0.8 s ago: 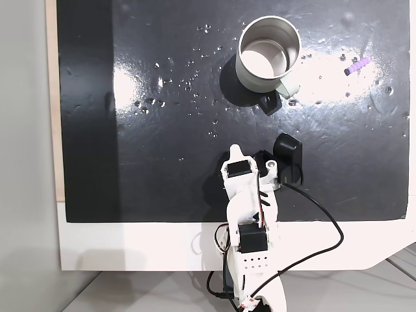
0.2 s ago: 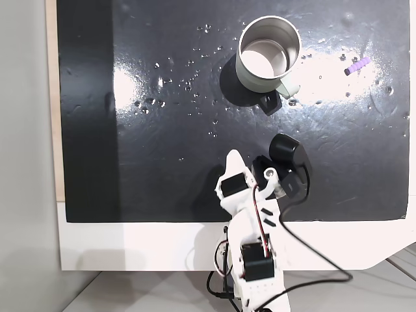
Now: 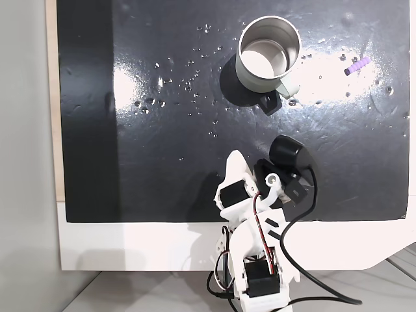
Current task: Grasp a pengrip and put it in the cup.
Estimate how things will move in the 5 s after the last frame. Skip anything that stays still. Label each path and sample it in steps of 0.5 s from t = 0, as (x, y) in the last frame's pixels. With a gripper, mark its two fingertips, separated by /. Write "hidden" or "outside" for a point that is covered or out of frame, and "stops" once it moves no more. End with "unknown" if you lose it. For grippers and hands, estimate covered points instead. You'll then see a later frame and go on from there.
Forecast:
gripper: (241, 151)/(241, 151) (267, 129)/(267, 129) (318, 103)/(315, 100) (348, 95)/(335, 73) (371, 94)/(365, 65) (385, 69)/(380, 40) (375, 63)/(368, 36) (366, 67)/(356, 43) (363, 69)/(358, 57) (364, 70)/(364, 69) (367, 59)/(367, 58)

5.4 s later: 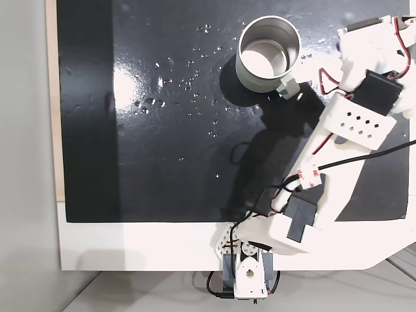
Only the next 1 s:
gripper: (359, 36)/(359, 35) (284, 45)/(284, 44) (275, 57)/(272, 30)

